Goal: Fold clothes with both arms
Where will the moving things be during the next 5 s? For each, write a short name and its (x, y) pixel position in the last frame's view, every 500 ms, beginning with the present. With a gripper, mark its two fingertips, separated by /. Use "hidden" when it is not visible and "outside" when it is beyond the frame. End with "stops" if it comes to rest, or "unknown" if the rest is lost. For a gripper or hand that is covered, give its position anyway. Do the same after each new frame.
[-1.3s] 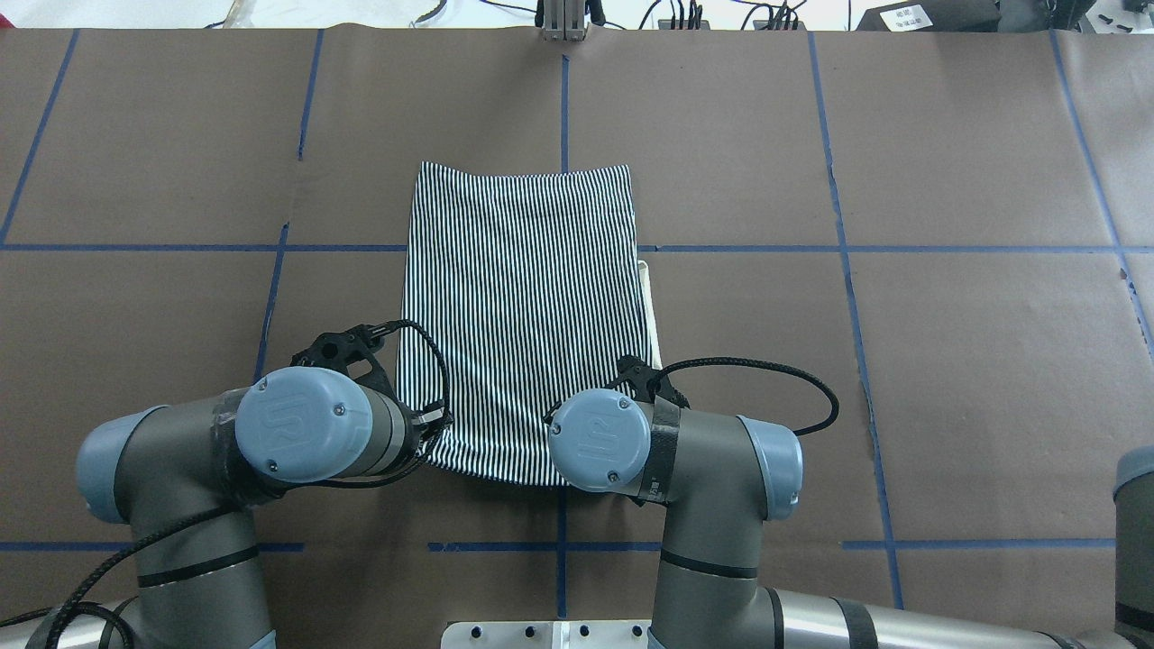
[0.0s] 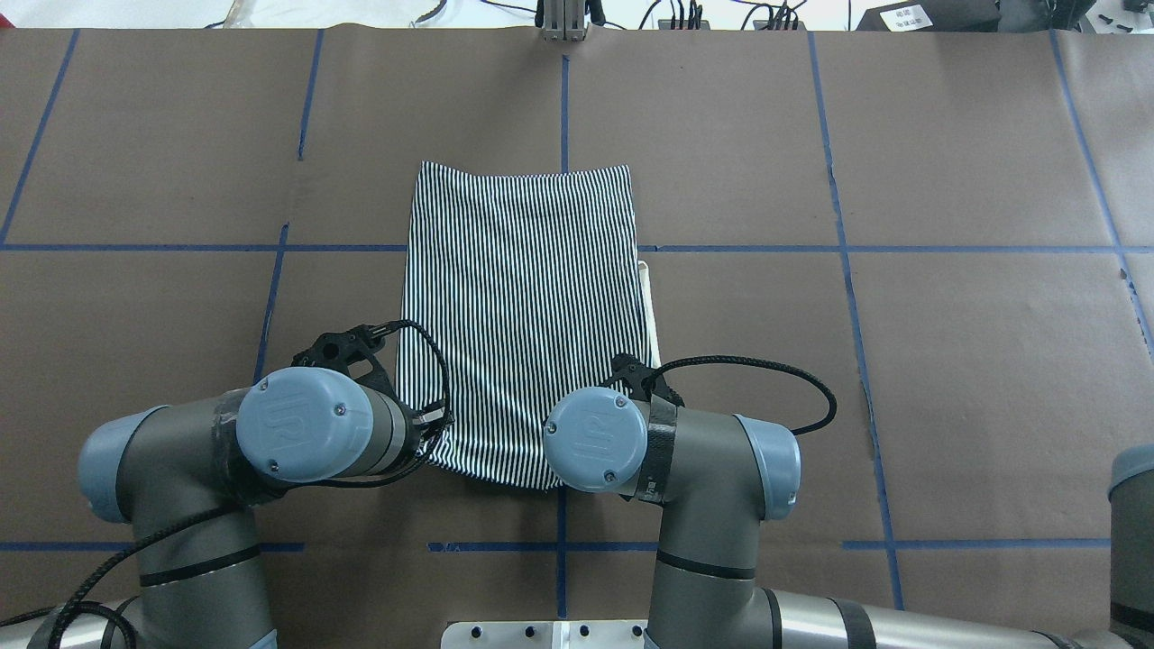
striped shirt: (526, 324) (538, 351) (541, 369) (542, 327) (540, 312) (540, 305) (543, 299) (548, 286) stops
robot's left gripper: (417, 440)/(420, 439) (431, 457)/(434, 456) (449, 502)/(451, 501) (427, 382)/(429, 380) (429, 302)/(431, 301) (434, 295)/(436, 294) (439, 242)/(443, 239) (346, 138)/(395, 112) (325, 151)/(382, 124) (193, 117)/(258, 102) outside
robot's right gripper: (589, 456)/(591, 458) (609, 478)/(612, 481) (605, 493)/(608, 496) (611, 374)/(614, 377) (591, 297)/(594, 299) (588, 256)/(591, 258) (592, 220)/(596, 223) (617, 113)/(657, 146) (650, 84)/(706, 114) (843, 54)/(918, 56) outside

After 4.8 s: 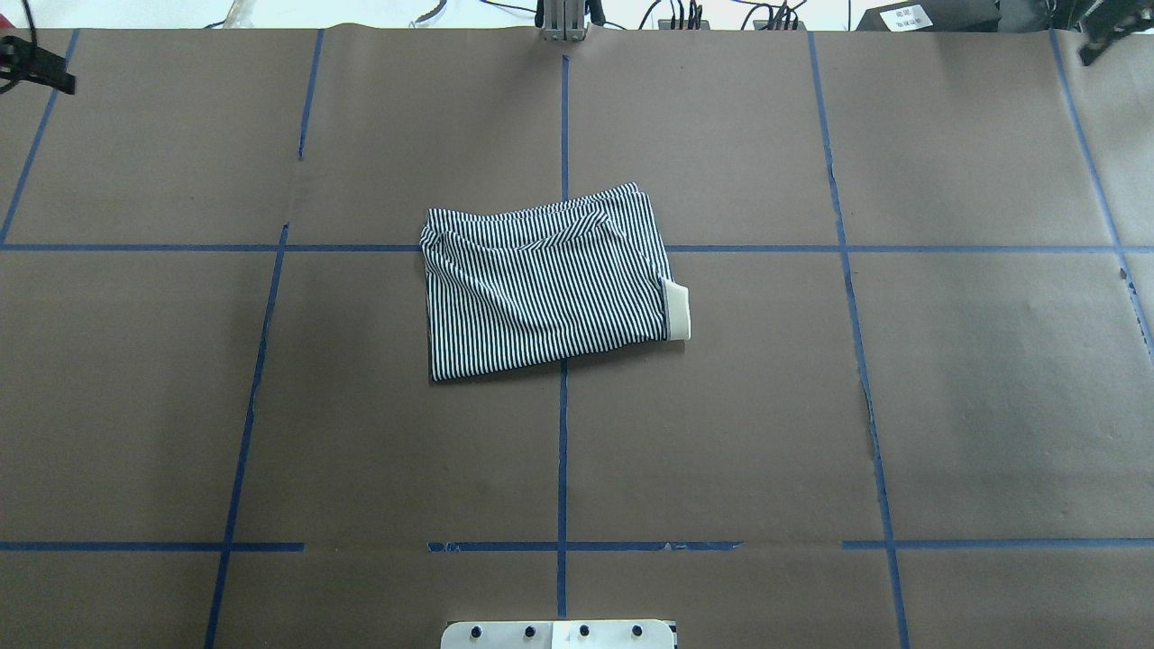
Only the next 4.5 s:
robot's left gripper: (1, 80)/(76, 87) outside outside outside outside stops
robot's right gripper: (1073, 62)/(1151, 52) outside outside outside outside outside outside outside stops

